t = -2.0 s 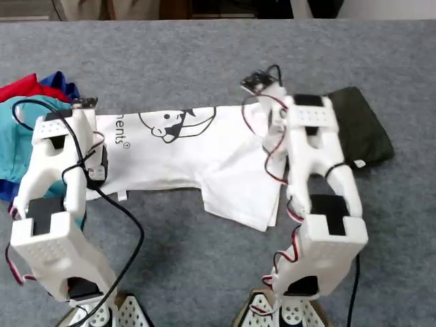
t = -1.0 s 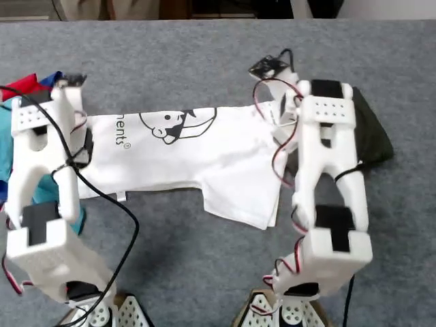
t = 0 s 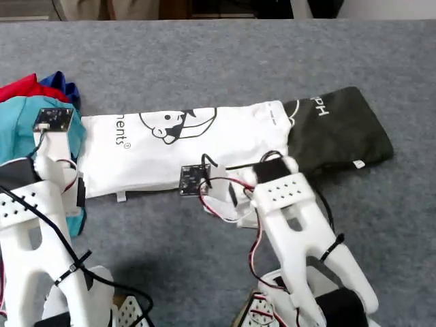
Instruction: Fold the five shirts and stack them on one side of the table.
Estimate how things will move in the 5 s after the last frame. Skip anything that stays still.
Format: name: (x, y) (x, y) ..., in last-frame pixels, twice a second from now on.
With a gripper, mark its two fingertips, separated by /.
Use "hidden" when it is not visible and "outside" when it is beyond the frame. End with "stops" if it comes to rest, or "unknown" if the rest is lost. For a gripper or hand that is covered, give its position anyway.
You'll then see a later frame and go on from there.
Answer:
white printed shirt: (191, 155) (191, 155) (191, 156) (191, 156) (191, 156) (186, 151) (183, 149) stops
right gripper: (240, 220)/(242, 201) (225, 222)/(227, 199) (223, 217)/(225, 203) (222, 211)/(224, 205) (223, 195)/(225, 191) (225, 156)/(227, 152) (212, 142)/(214, 137) (215, 136)/(217, 126) (216, 139)/(218, 127) (216, 142)/(219, 128) (205, 146)/(209, 133)

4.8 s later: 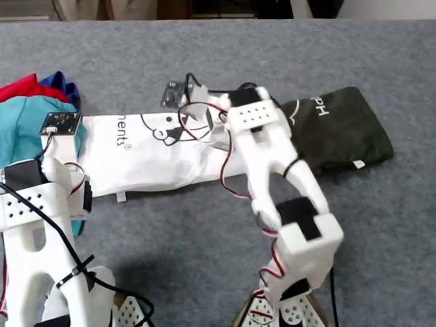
turquoise shirt: (40, 154) (40, 154) (40, 154) (40, 154) (40, 154) (40, 154) (38, 153) (31, 150) (24, 150) stops
red shirt: (30, 95) (30, 95) (30, 95) (30, 95) (30, 95) (30, 95) (28, 95) (21, 95) (14, 94) stops
dark blue shirt: (39, 127) (39, 127) (39, 127) (39, 127) (39, 127) (39, 127) (37, 126) (31, 122) (25, 121) stops
left gripper: (74, 202)/(79, 202) (74, 202)/(79, 202) (72, 200)/(78, 200) (72, 198)/(77, 198) (59, 168)/(65, 168) (47, 140)/(54, 139) (35, 122)/(41, 120) (13, 119)/(19, 117) (5, 117)/(10, 115) (32, 110)/(40, 108) (72, 147)/(85, 145)
right gripper: (215, 142)/(219, 128) (190, 152)/(196, 141) (191, 133)/(197, 123) (240, 105)/(247, 97) (250, 102)/(256, 95) (258, 96)/(264, 89) (268, 80)/(275, 75) (297, 76)/(305, 72) stops

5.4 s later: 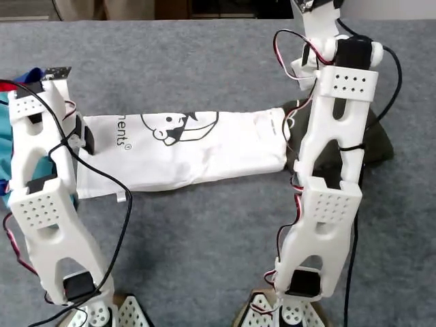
white printed shirt: (183, 149) (182, 149) (182, 149) (181, 149) (161, 145) (165, 143) (194, 142) (204, 141) (208, 141) stops
left gripper: (69, 149)/(91, 146) (75, 149)/(91, 146) (80, 149)/(91, 147) (86, 149)/(91, 147) (64, 137)/(69, 135) (92, 125)/(97, 124) (196, 124)/(200, 126) (236, 124)/(241, 125) (250, 127)/(255, 129) (225, 116)/(232, 117) (153, 83)/(164, 83)
right gripper: (298, 76)/(305, 72) (303, 74)/(311, 70) (309, 73)/(316, 69) (314, 72)/(322, 67) (332, 67)/(339, 64) (359, 66)/(366, 64) (382, 69)/(390, 67) (384, 69)/(392, 67) (384, 69)/(391, 67) (354, 72)/(362, 69) (283, 80)/(290, 73)

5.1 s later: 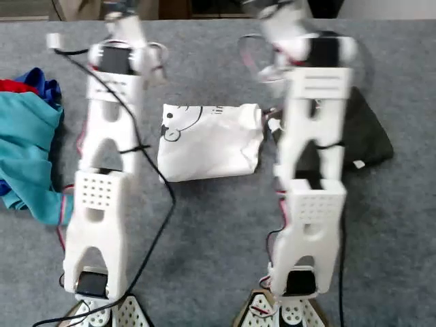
left gripper: (139, 76)/(151, 76) (93, 99)/(102, 99) (109, 157)/(115, 157) (105, 178)/(111, 178) (96, 182)/(101, 182) (91, 182)/(96, 182) (87, 182)/(92, 182) (83, 191)/(89, 191) (82, 193)/(88, 193) (97, 154)/(102, 154) (140, 118)/(146, 118)
right gripper: (268, 81)/(276, 74) (198, 114)/(204, 107) (200, 119)/(205, 113) (200, 123)/(205, 118) (210, 131)/(214, 126) (228, 141)/(232, 137) (247, 152)/(251, 148) (241, 143)/(245, 139) (246, 157)/(250, 153) (248, 145)/(252, 142) (250, 158)/(254, 154)

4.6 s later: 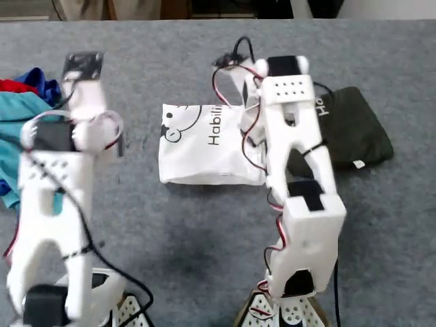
left gripper: (100, 144)/(106, 144) (151, 112)/(156, 112) (157, 106)/(163, 106) (164, 99)/(170, 100) (166, 123)/(172, 124) (154, 115)/(159, 116) (145, 87)/(151, 87) (151, 118)/(157, 118) (158, 149)/(163, 150) (162, 160)/(168, 161) (162, 132)/(168, 133)
right gripper: (248, 142)/(252, 138) (250, 161)/(254, 158) (248, 167)/(253, 164) (247, 173)/(251, 170) (247, 174)/(251, 171) (246, 166)/(250, 163) (245, 106)/(249, 102) (251, 107)/(255, 103) (256, 108)/(260, 105) (250, 110)/(254, 106) (248, 114)/(252, 111)

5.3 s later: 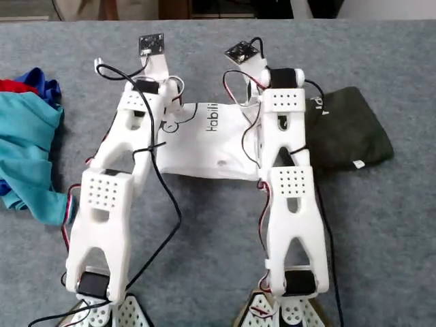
white printed shirt: (211, 141) (209, 140) (209, 140) (209, 140) (209, 140) (209, 140) (209, 140) (210, 138) (211, 130) (213, 123) (214, 119)
left gripper: (162, 115)/(168, 116) (147, 84)/(152, 84) (133, 98)/(139, 99) (146, 147)/(151, 148) (143, 154)/(149, 155) (142, 159)/(147, 159) stops
right gripper: (247, 117)/(251, 114) (260, 95)/(264, 91) (284, 106)/(292, 102) (275, 166)/(287, 166) (244, 157)/(263, 163) (225, 150)/(246, 159) (223, 146)/(241, 156) (224, 140)/(239, 149) (230, 131)/(241, 138) (236, 122)/(243, 126) (239, 117)/(244, 119)

